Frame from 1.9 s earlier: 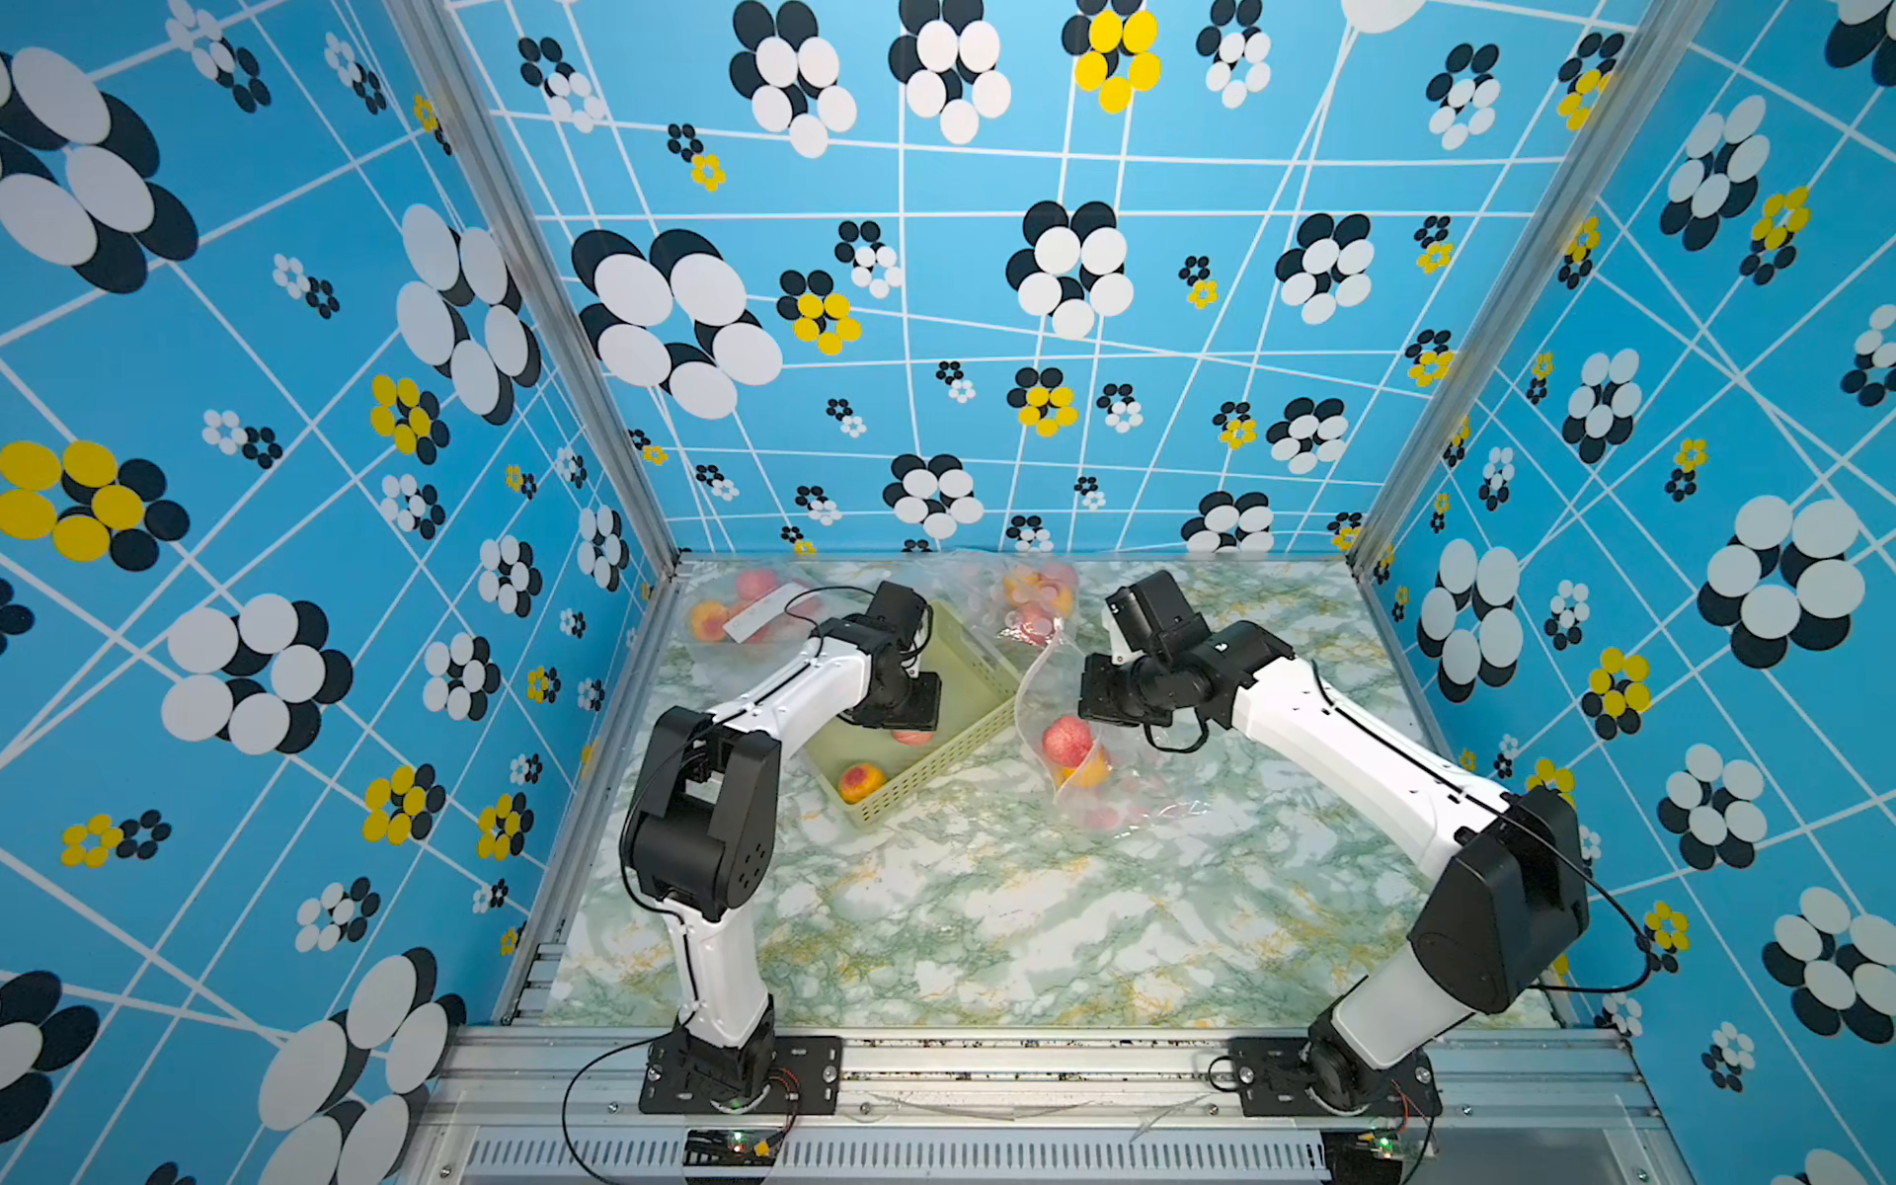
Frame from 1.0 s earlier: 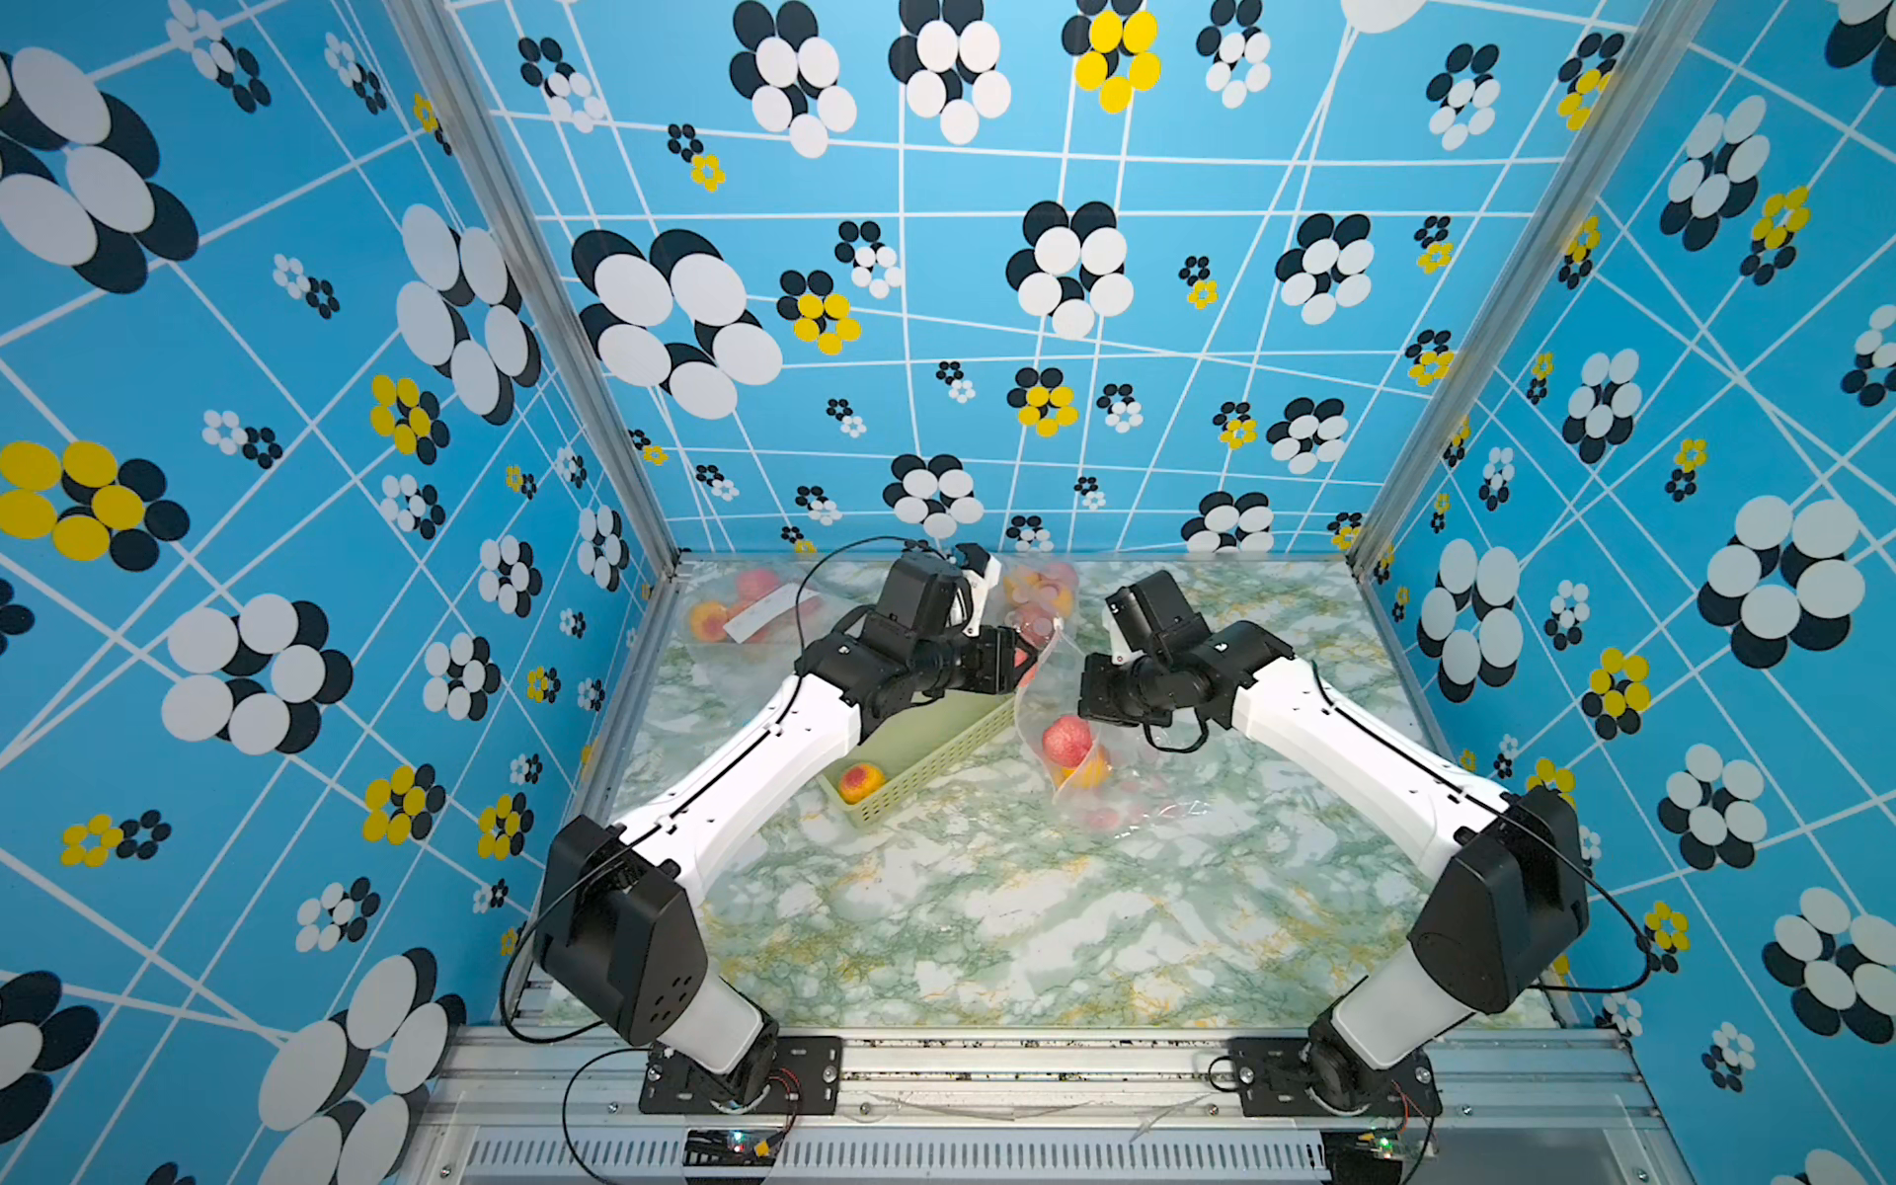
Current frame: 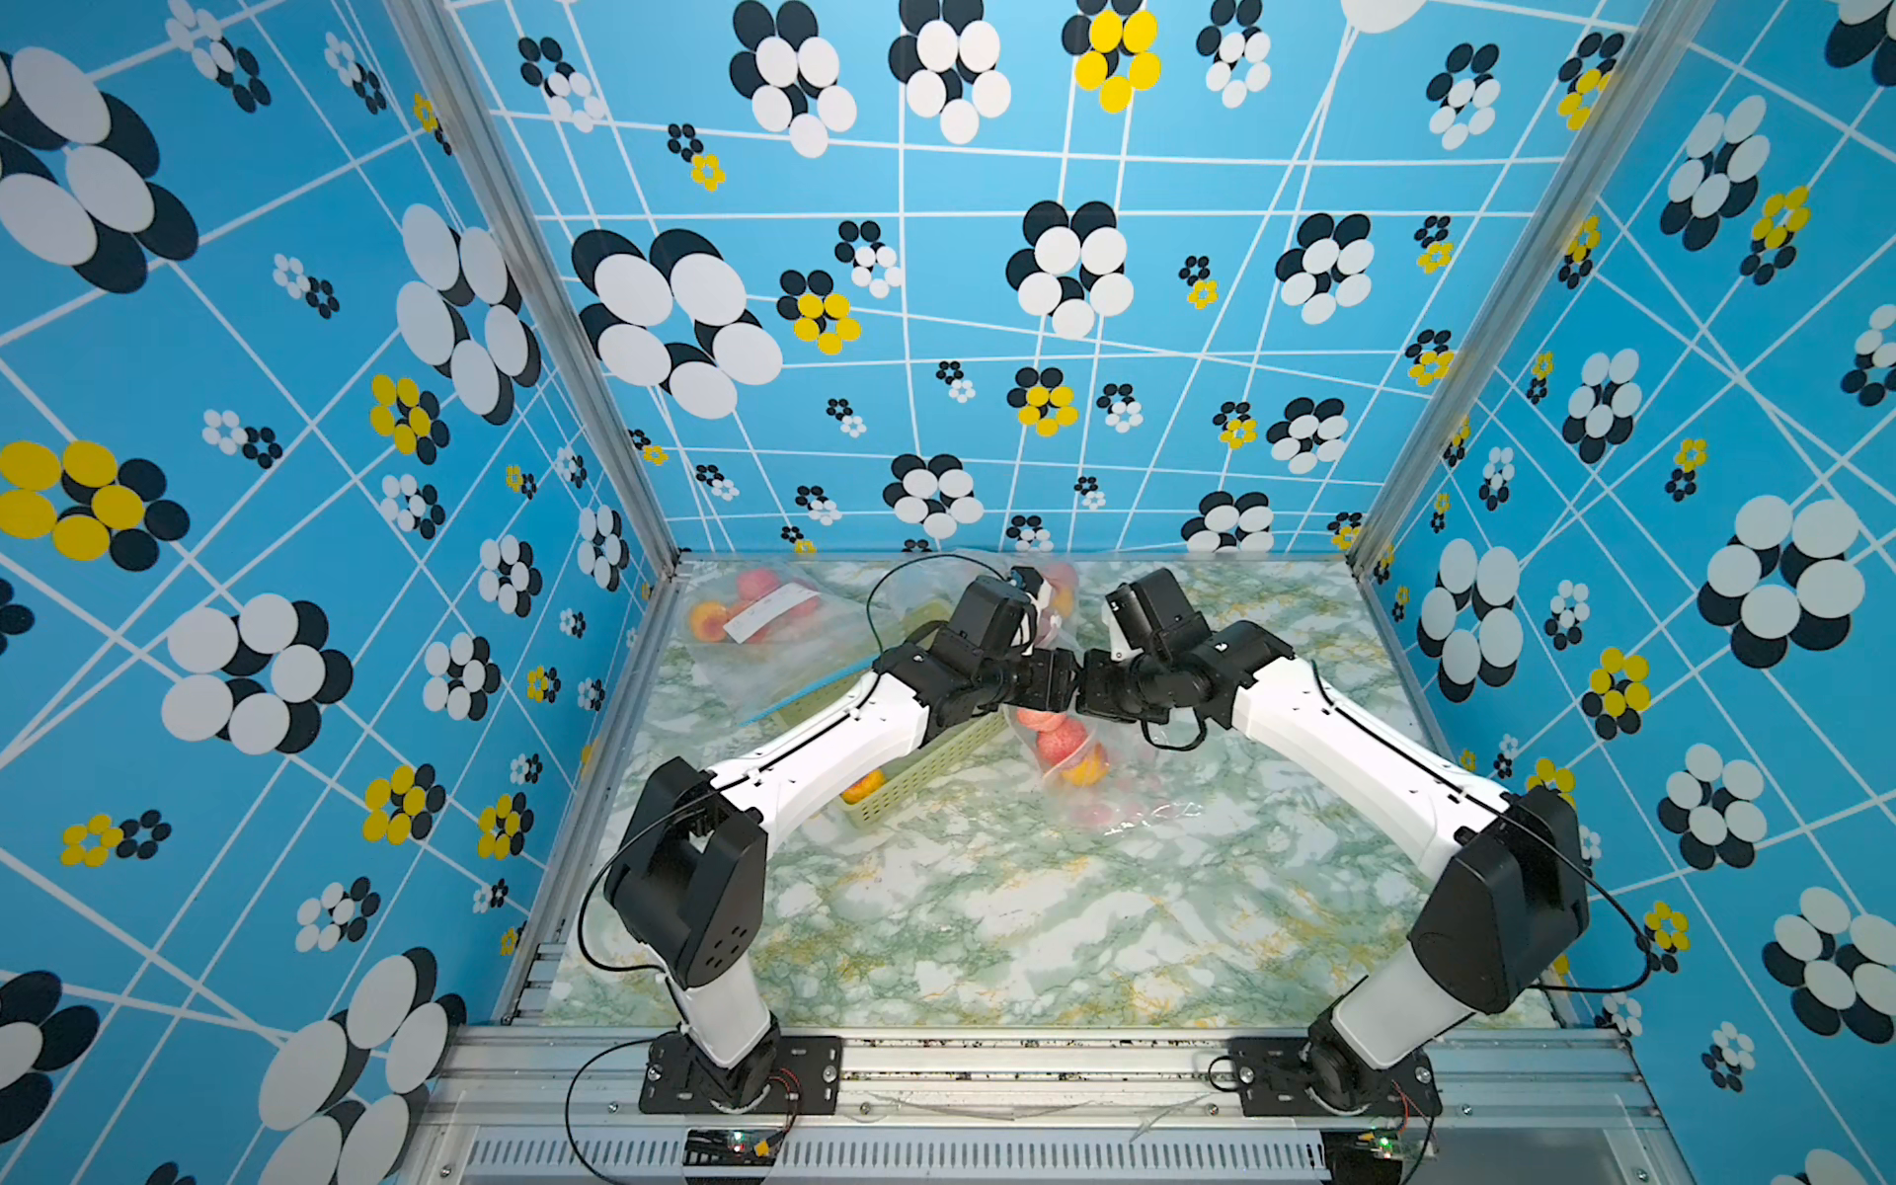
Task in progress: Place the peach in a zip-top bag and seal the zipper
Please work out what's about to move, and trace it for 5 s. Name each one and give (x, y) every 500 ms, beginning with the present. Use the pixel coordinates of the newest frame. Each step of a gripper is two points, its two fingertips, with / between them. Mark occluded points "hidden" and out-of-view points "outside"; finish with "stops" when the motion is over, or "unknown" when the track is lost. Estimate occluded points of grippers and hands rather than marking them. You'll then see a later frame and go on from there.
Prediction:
clear zip-top bag: (1093, 744) (1090, 742) (1087, 741) (1086, 739) (1087, 735) (1101, 706) (1117, 694) (1155, 683) (1131, 686) (1136, 676) (1200, 658)
red-pink peach: (1037, 711) (1037, 713) (1036, 715) (1034, 718) (1041, 715) (1081, 683) (1109, 683) (1195, 696) (1139, 729) (1125, 732) (1215, 699)
pink peach: (1063, 744) (1062, 747) (1060, 750) (1058, 751) (1065, 750) (1083, 754) (1099, 758) (1173, 741) (1130, 753) (1123, 755) (1209, 717)
yellow-orange peach: (1081, 764) (1083, 764) (1084, 764) (1084, 763) (1091, 759) (1086, 725) (1103, 719) (1193, 742) (1145, 779) (1127, 783) (1232, 741)
robot's left gripper: (1031, 666)/(1082, 676) (994, 629)/(1049, 641) (925, 685)/(978, 691) (984, 693)/(1023, 696) (1001, 693)/(1011, 694) (1075, 654)/(1077, 654) (1078, 645)/(1081, 645) (1072, 633)/(1074, 633) (1050, 615)/(1063, 616) (961, 639)/(1007, 644) (870, 696)/(930, 701)
robot's right gripper: (1082, 698)/(1083, 698) (1082, 697)/(1083, 697) (1082, 697)/(1083, 697) (1076, 697)/(1076, 697) (1079, 691)/(1079, 691) (1148, 687)/(1149, 687) (1188, 681)/(1188, 681) (1194, 634)/(1195, 634) (1179, 662)/(1180, 662) (1181, 642)/(1182, 642) (1235, 628)/(1236, 628)

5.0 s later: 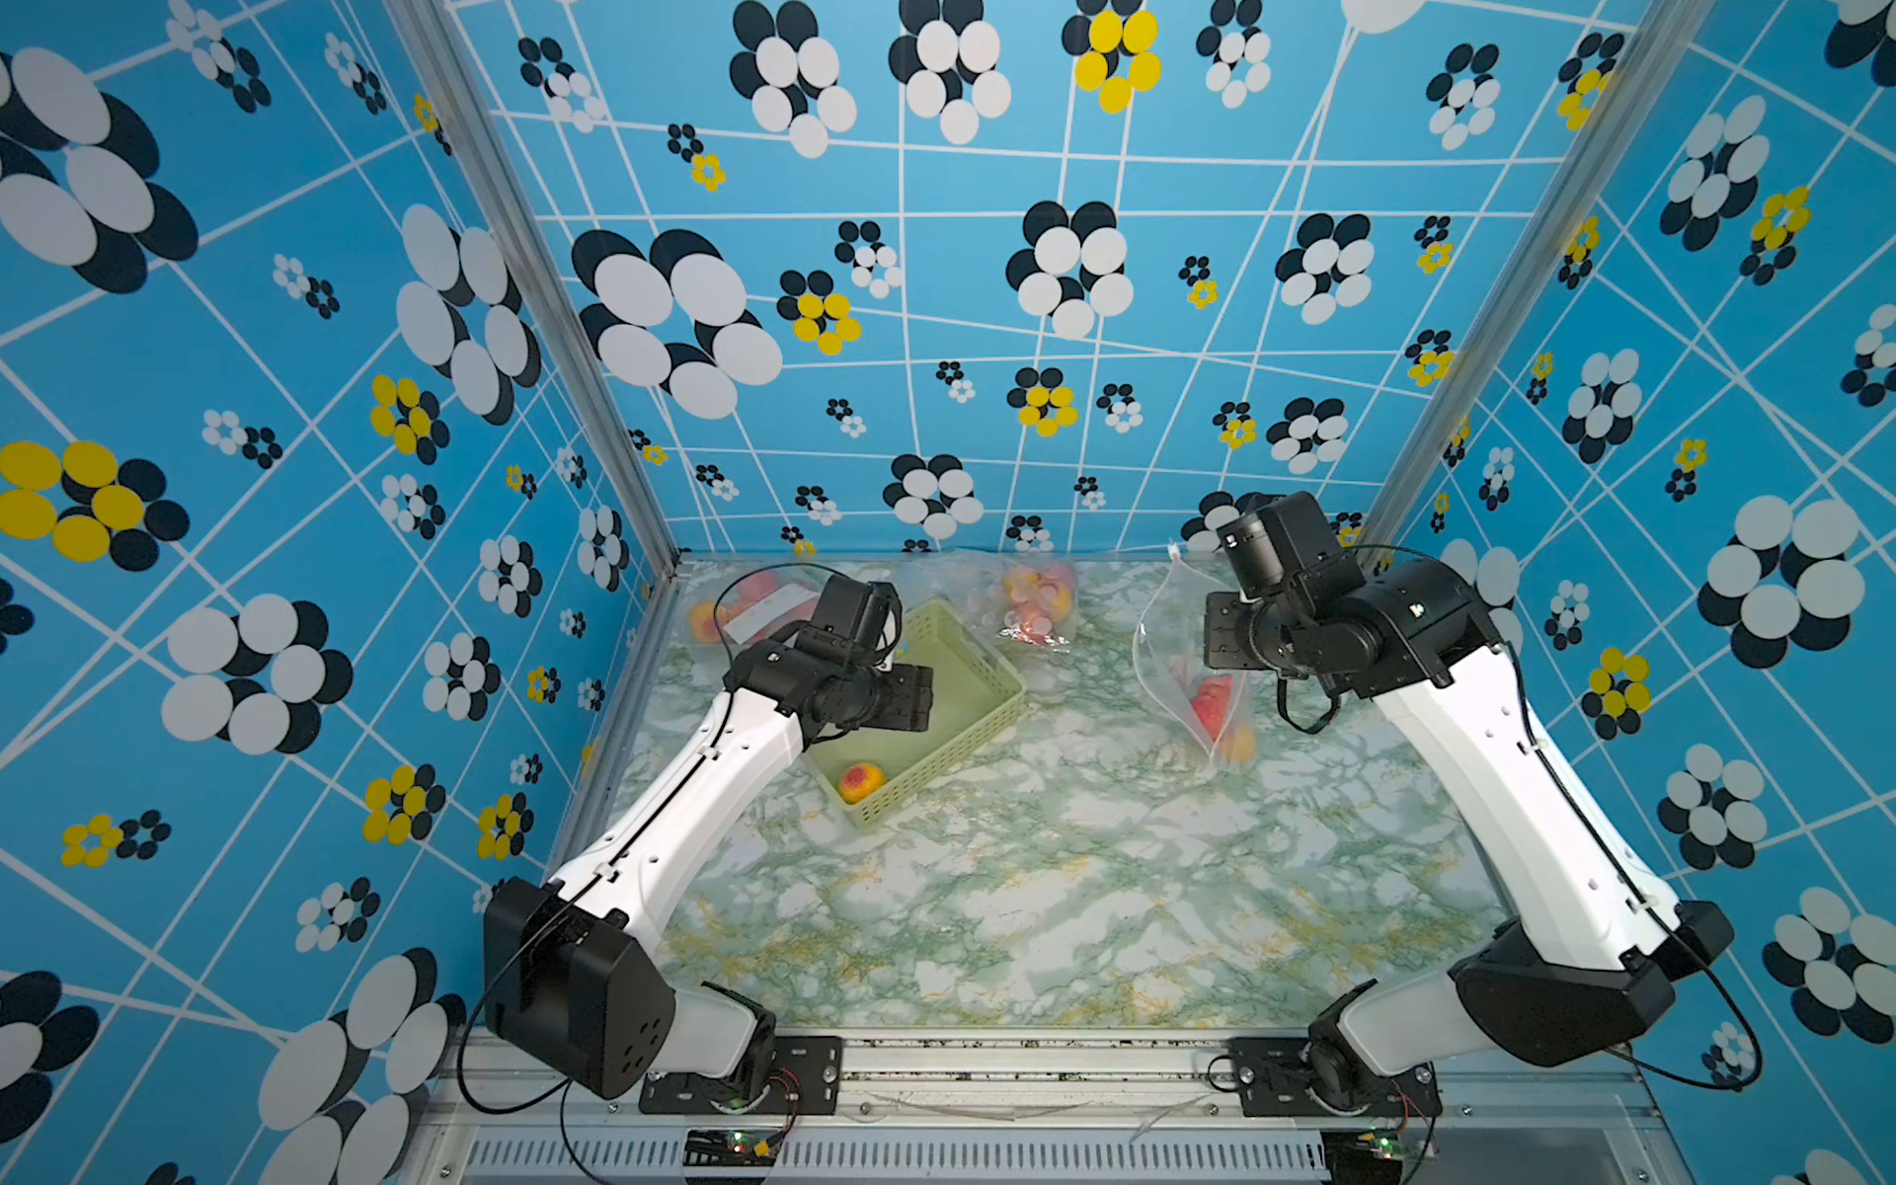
clear zip-top bag: (1200, 658) (1164, 696) (1162, 696) stops
yellow-red peach: (859, 782) (859, 782) (857, 782) (854, 784) (858, 771) (862, 764) (853, 767) (879, 716) (986, 663) (1070, 664) (1096, 684)
pink peach: (1209, 717) (1182, 750) stops
robot's left gripper: (870, 696)/(930, 701) (842, 748)/(889, 753) (838, 765)/(885, 777) (839, 777)/(884, 789) (845, 760)/(882, 769) (842, 749)/(893, 758) (834, 760)/(880, 770) (855, 737)/(893, 742) (953, 661)/(990, 664) (1060, 664)/(1096, 671) (1069, 664)/(1121, 675)
robot's right gripper: (1235, 628)/(1236, 628) (1169, 670)/(1169, 670) (1158, 664)/(1158, 664) (1155, 669)/(1155, 669) (1152, 672)/(1153, 672) (1152, 671)/(1152, 671) (1150, 677)/(1151, 677) (1141, 687)/(1142, 687) (1123, 679)/(1124, 679) stops

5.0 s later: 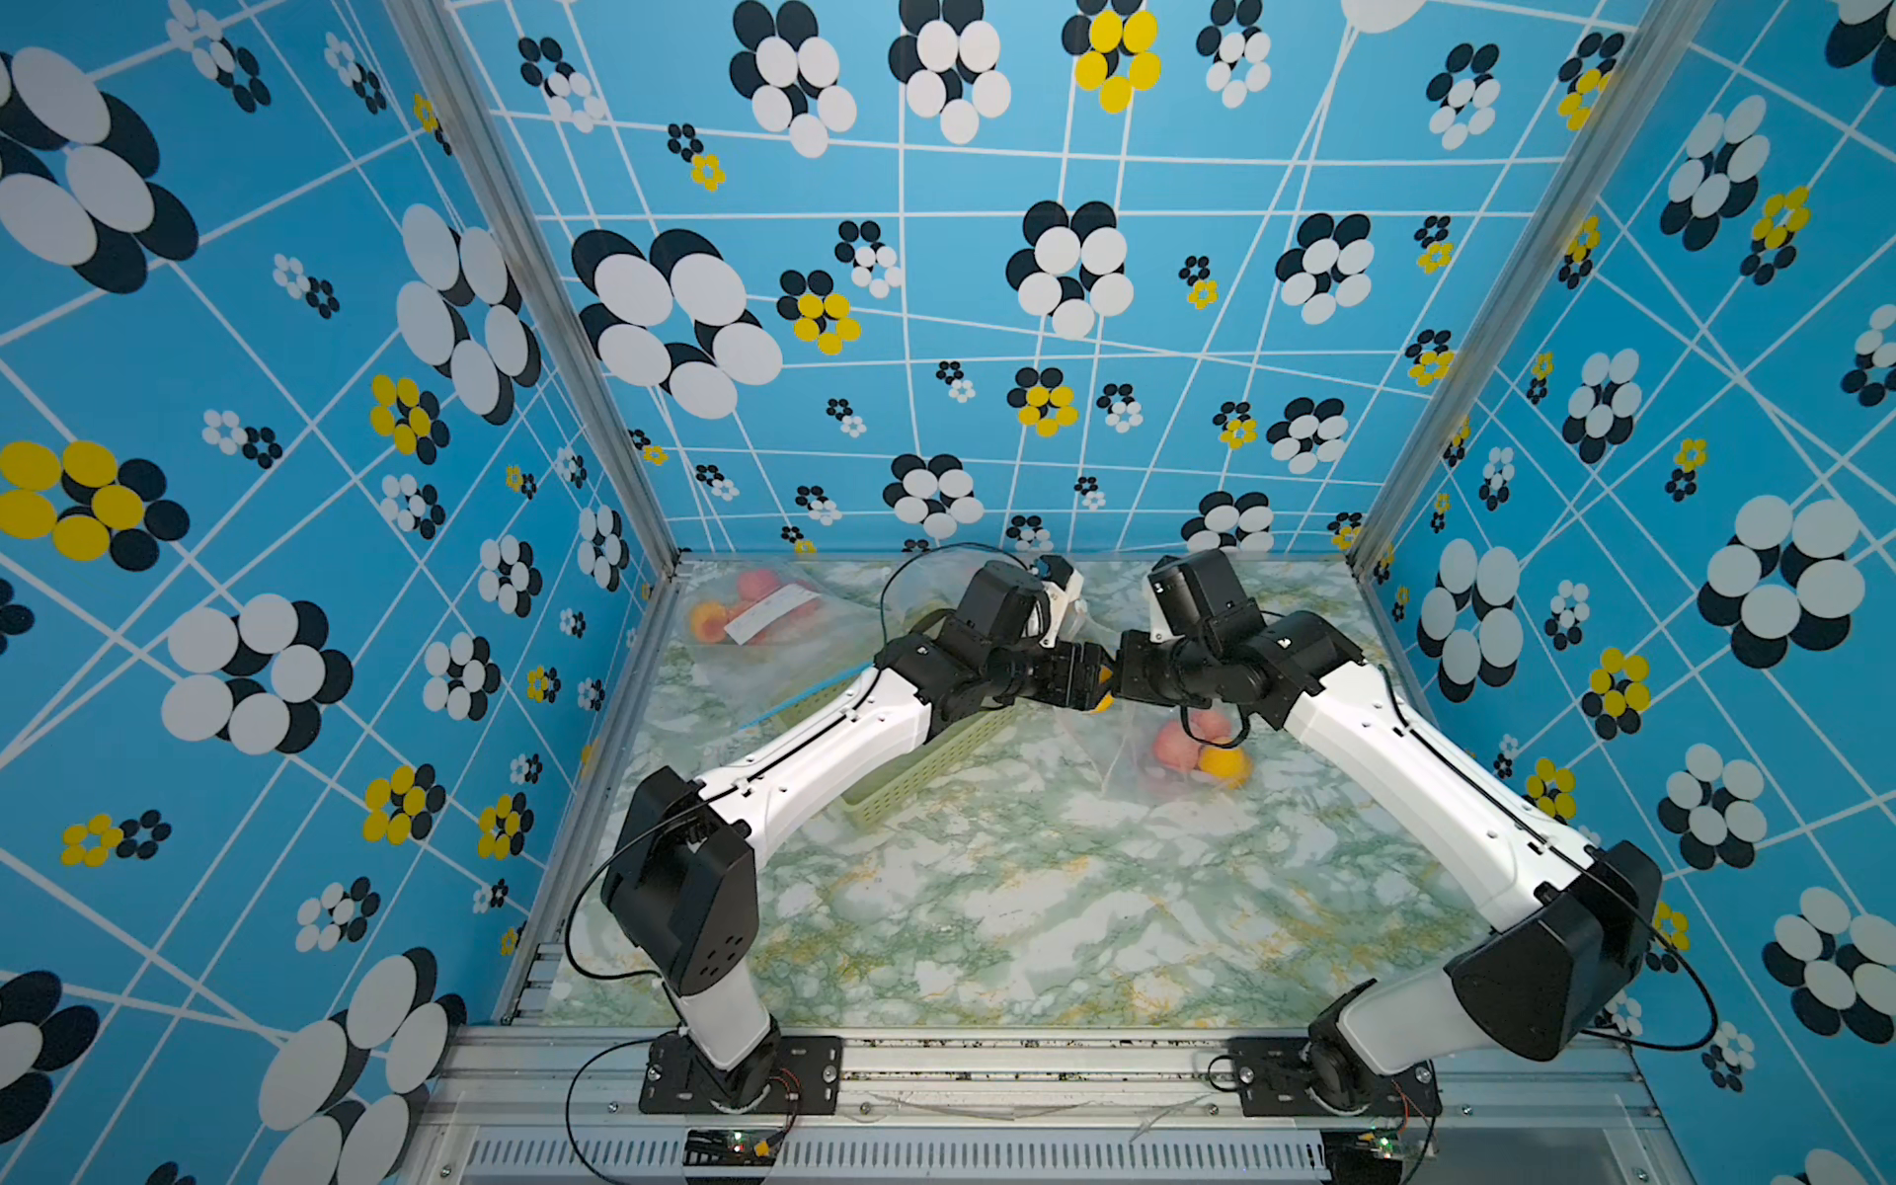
clear zip-top bag: (1149, 702) (1152, 702) (1111, 678) (1098, 730) (1090, 761) (1086, 757) (1084, 745) (1080, 734) stops
red-pink peach: (1206, 726) (1209, 726) (1084, 729) (1051, 777) (1033, 806) (1038, 799) (1035, 797) (1019, 793) stops
yellow-red peach: (1096, 684) (1129, 741) (1108, 758) (1102, 799) (1099, 824) (1101, 819) (1104, 802) (1096, 784) stops
pink peach: (1176, 747) (1179, 747) (1078, 752) (1060, 802) (1050, 832) (1054, 826) (1059, 819) (1054, 809) stops
yellow-orange peach: (1221, 761) (1221, 764) (1099, 779) (1092, 812) (1087, 832) (1089, 830) (1090, 819) (1086, 799) stops
robot's left gripper: (1069, 664)/(1121, 675) (1060, 648)/(1109, 662) (954, 606)/(1004, 631) (1001, 658)/(1027, 720) (1032, 644)/(1039, 685) (1039, 672)/(1040, 674) (1031, 659)/(1031, 660) stops
robot's right gripper: (1119, 674)/(1120, 674) (1126, 671)/(1126, 672) (1141, 643)/(1142, 643) (1129, 721)/(1130, 720) (1115, 718)/(1115, 717) (1114, 714)/(1114, 713) (1107, 634)/(1124, 619) (1030, 615)/(1047, 599) (1012, 632)/(1026, 613) (1012, 637)/(1022, 622) (1014, 640)/(1019, 632)

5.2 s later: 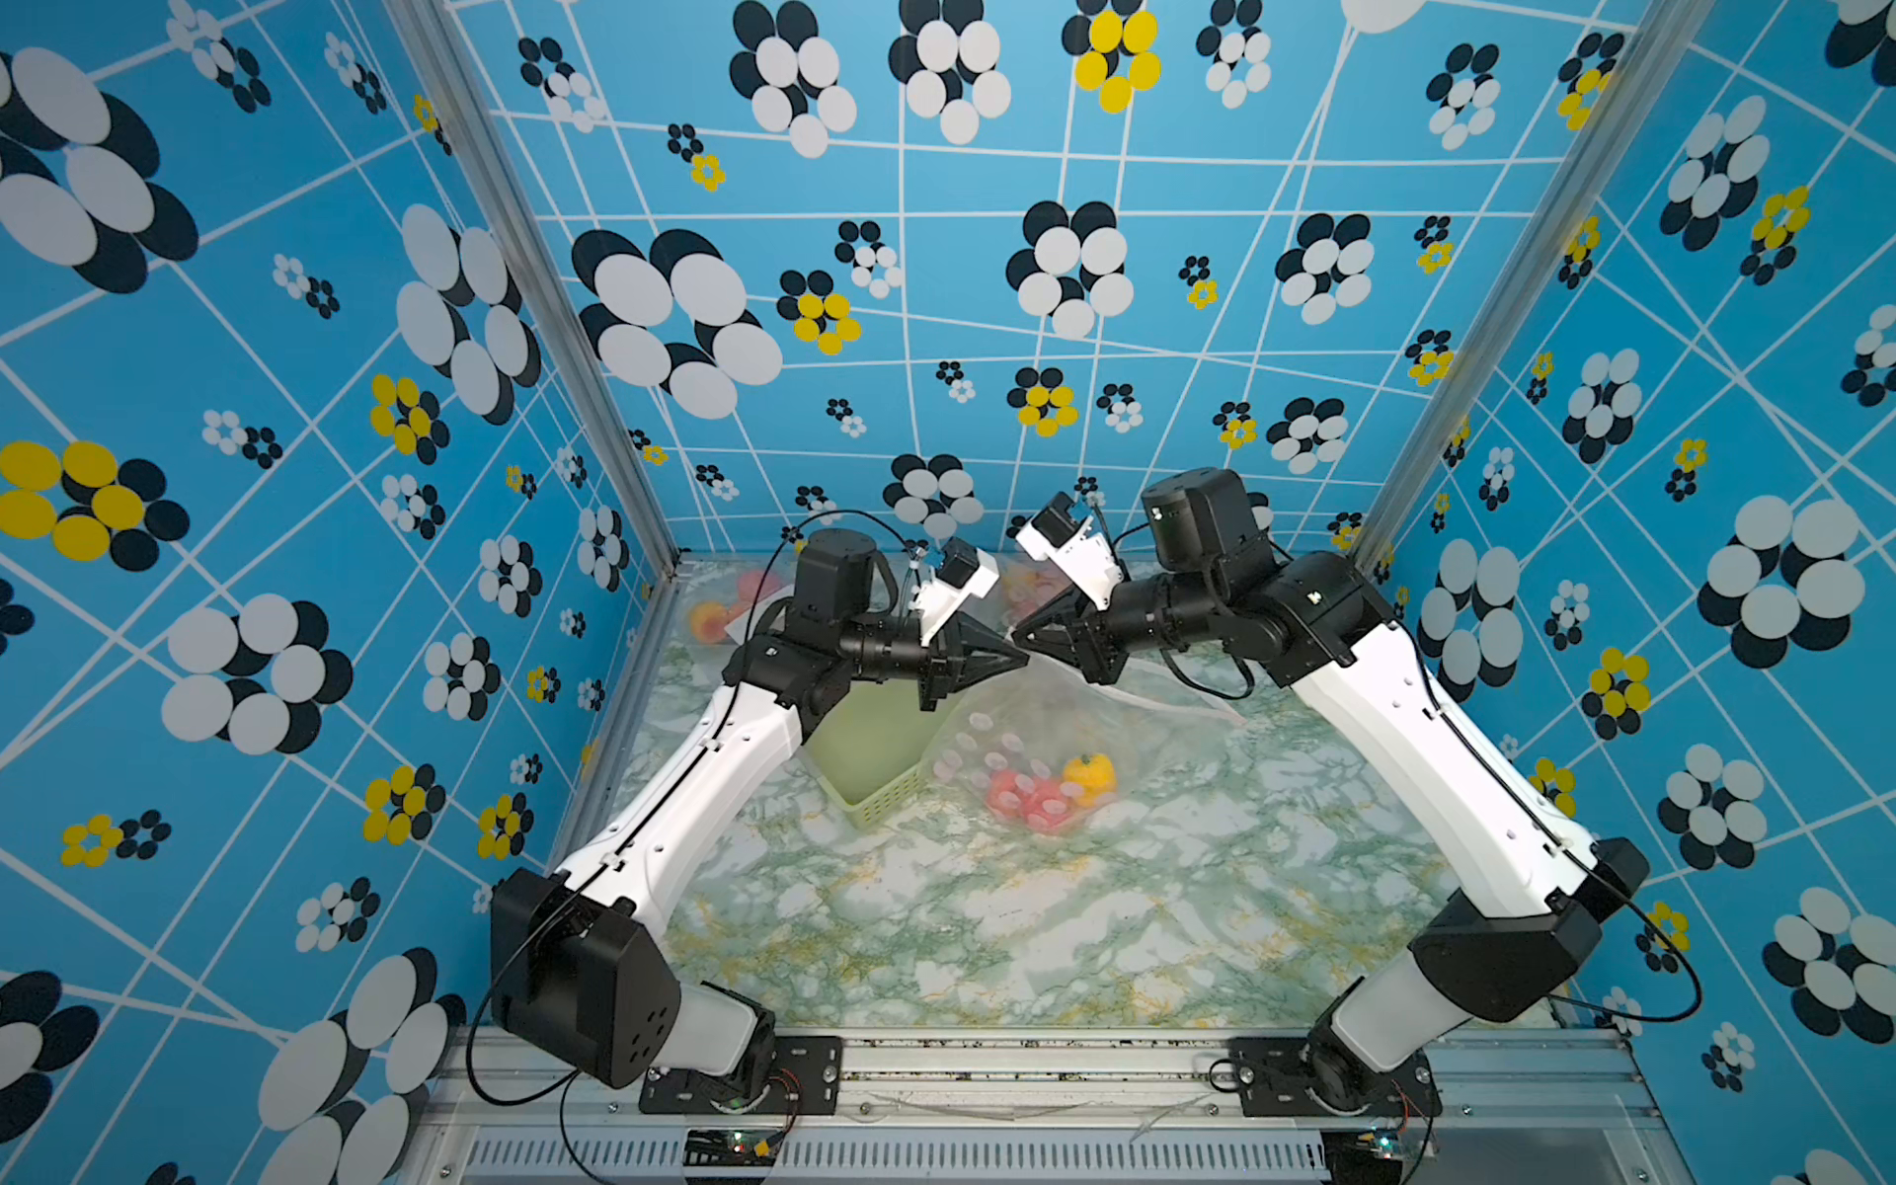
clear zip-top bag: (1072, 732) (1058, 729) (1043, 729) (1026, 721) (1022, 715) (1072, 683) (1072, 658) (1056, 646) (1039, 645) (1018, 654) (997, 663)
red-pink peach: (1007, 791) (998, 794) (998, 797) (993, 799) (992, 798) (1068, 766) (1073, 735) (1064, 720) (1060, 721) (1059, 739) (1058, 757)
yellow-red peach: (1087, 773) (1075, 767) (1075, 773) (1071, 771) (1065, 763) (1125, 712) (1123, 670) (1109, 656) (1099, 659) (1085, 667) (1070, 675)
pink peach: (1049, 803) (1040, 800) (1037, 803) (1029, 803) (1028, 798) (1101, 754) (1108, 716) (1098, 701) (1091, 700) (1079, 707) (1067, 714)
yellow-orange peach: (1081, 791) (1070, 785) (1066, 788) (1057, 793) (1048, 806) (1117, 745) (1115, 699) (1100, 684) (1093, 688) (1093, 706) (1093, 725)
robot's left gripper: (1026, 655)/(1026, 657) (1023, 652)/(1024, 654) (1008, 652)/(1009, 654) (974, 632)/(975, 633) (955, 615)/(956, 616) (984, 627)/(986, 628) (1019, 620)/(1021, 620) (987, 614)/(988, 614) (957, 625)/(959, 625) (888, 631)/(890, 629) (845, 650)/(896, 621)
robot's right gripper: (1015, 639)/(1019, 633) (1028, 639)/(1031, 634) (1045, 656)/(1048, 651) (1084, 669)/(1087, 665) (1144, 671)/(1149, 668) (1179, 610)/(1184, 608) (1163, 553)/(1169, 552) (1116, 546)/(1172, 533) (1139, 548)/(1219, 537) (1161, 572)/(1248, 564) (1204, 634)/(1294, 632)

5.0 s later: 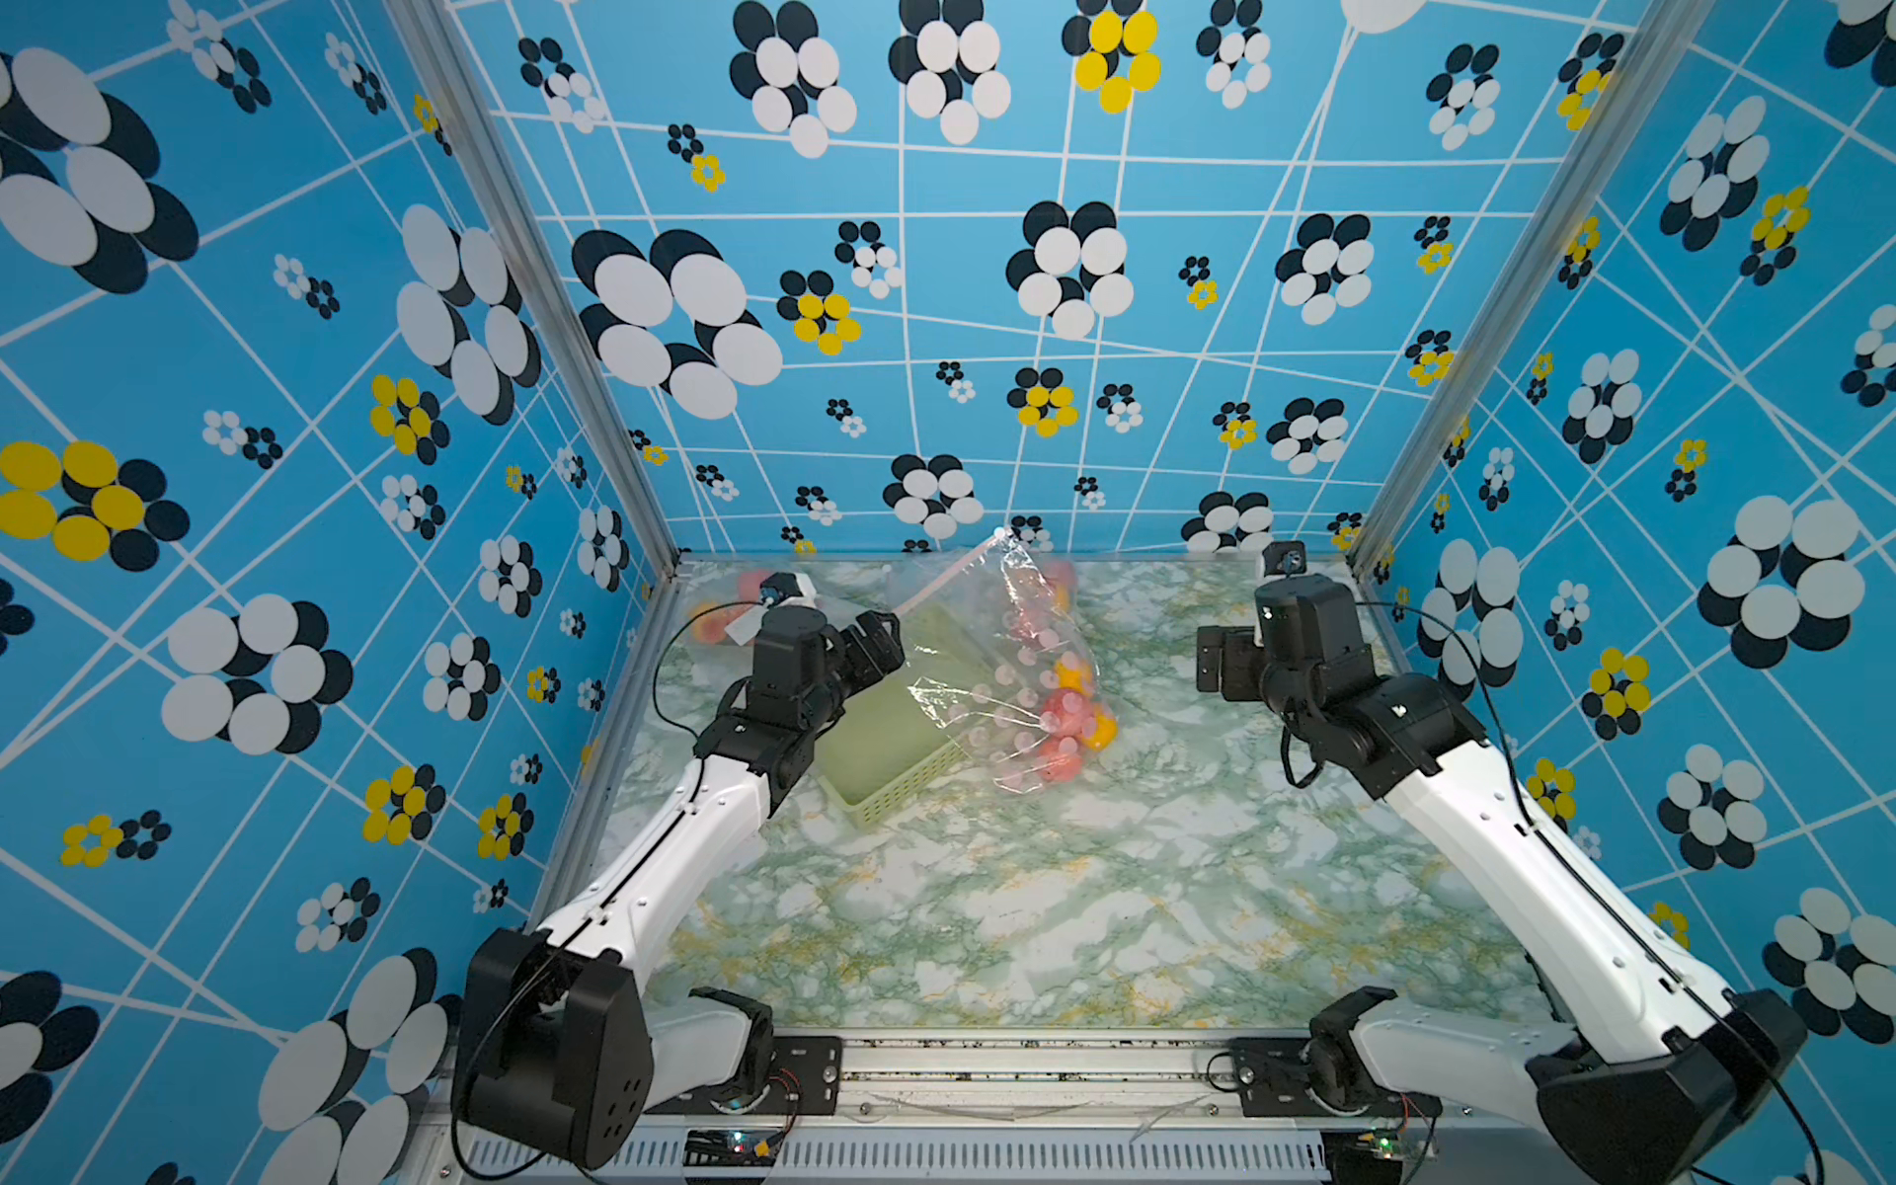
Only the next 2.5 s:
robot's left gripper: (841, 649)/(894, 620) (741, 711)/(821, 698) (762, 713)/(835, 719) (773, 705)/(841, 714) stops
robot's right gripper: (1209, 639)/(1298, 637) (1262, 720)/(1350, 737) (1260, 734)/(1343, 752) (1248, 717)/(1327, 730) (1265, 723)/(1339, 741) (1238, 701)/(1309, 709)

